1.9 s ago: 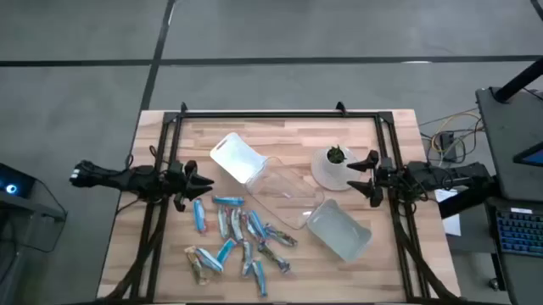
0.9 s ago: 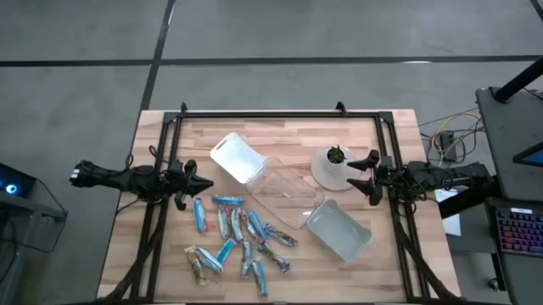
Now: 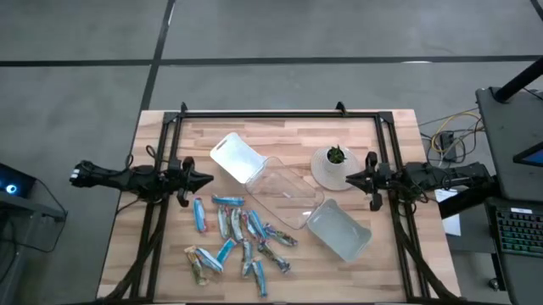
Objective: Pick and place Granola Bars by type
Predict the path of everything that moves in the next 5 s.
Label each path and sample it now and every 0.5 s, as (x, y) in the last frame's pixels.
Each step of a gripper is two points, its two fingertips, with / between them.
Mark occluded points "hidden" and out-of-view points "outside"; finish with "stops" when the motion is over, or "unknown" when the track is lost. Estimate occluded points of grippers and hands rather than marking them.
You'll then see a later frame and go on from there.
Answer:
left gripper: (214, 178)/(214, 176) (211, 174)/(211, 173) (208, 171)/(208, 169) (204, 167)/(204, 165) (209, 166)/(209, 164) (220, 169)/(220, 167) (224, 180)/(224, 179) (215, 185)/(216, 183) (205, 186)/(207, 185) (198, 188)/(200, 187) (194, 190)/(198, 189)

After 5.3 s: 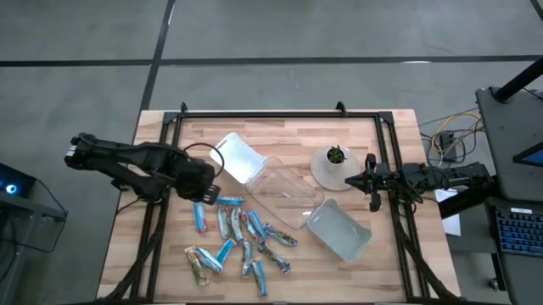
left gripper: (193, 191)/(198, 189) (199, 194)/(207, 187) (194, 197)/(206, 190) (192, 202)/(206, 196) (192, 206)/(206, 202) (192, 208)/(206, 203) (192, 209)/(206, 206) (193, 211)/(207, 208) (196, 212)/(206, 210) stops

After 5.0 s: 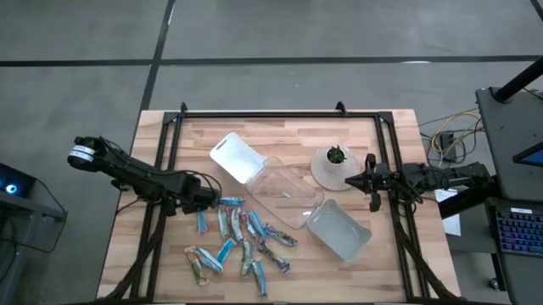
blue-wrapped granola bar: (201, 217) (200, 218) (200, 216) (202, 206) (210, 184) (218, 163) (224, 150) (226, 148) (226, 147) (229, 147) (238, 147)
left gripper: (198, 212)/(203, 211) (198, 212)/(203, 211) (198, 210)/(203, 209) (199, 200)/(205, 199) (208, 179)/(214, 179) (218, 158)/(222, 160) (225, 145)/(229, 149) (228, 143)/(231, 147) (228, 143)/(232, 146) (228, 142)/(233, 147) (227, 142)/(236, 149)

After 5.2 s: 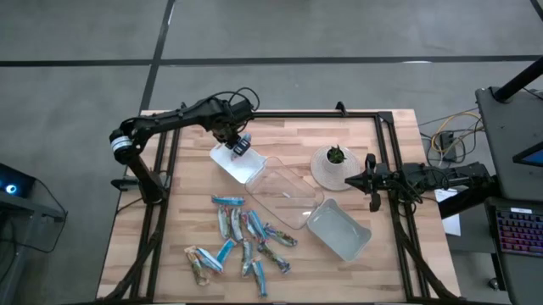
left gripper: (227, 141)/(237, 150) (230, 137)/(240, 146) (232, 138)/(243, 147) (234, 137)/(244, 145) (235, 138)/(245, 145) (235, 140)/(245, 147) (236, 140)/(246, 148) (235, 142)/(245, 149) (235, 142)/(245, 150) (238, 144)/(244, 149) (239, 145)/(244, 149)

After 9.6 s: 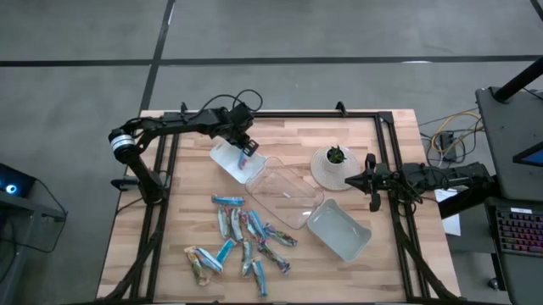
left gripper: (241, 150)/(246, 152) (238, 153)/(243, 154) (234, 154)/(239, 154) (235, 153)/(240, 152) (235, 153)/(240, 151) (236, 152)/(240, 149) (235, 152)/(240, 149) (232, 151)/(240, 147) (228, 149)/(240, 144) (226, 152)/(237, 154) (223, 167)/(231, 176)

